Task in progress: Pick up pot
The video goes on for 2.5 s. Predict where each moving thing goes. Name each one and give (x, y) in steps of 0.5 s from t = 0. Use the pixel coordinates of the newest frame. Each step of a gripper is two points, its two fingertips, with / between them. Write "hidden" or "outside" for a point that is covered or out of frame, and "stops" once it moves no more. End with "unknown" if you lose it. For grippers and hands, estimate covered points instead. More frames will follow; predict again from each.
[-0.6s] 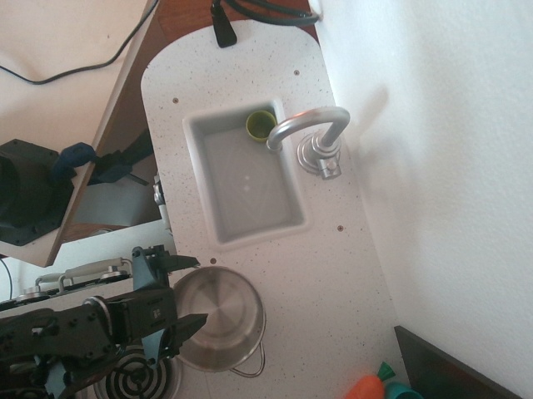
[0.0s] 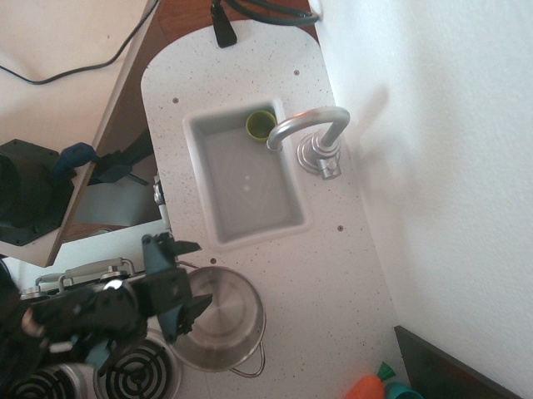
steel pot: (214, 318) (214, 318) (214, 318) (214, 318) (214, 318) (219, 307)
black robot gripper: (201, 248)/(212, 295) (230, 224)/(244, 269) (238, 246)/(239, 291) (243, 264)/(234, 308) (233, 256)/(232, 296) (234, 259)/(233, 272)

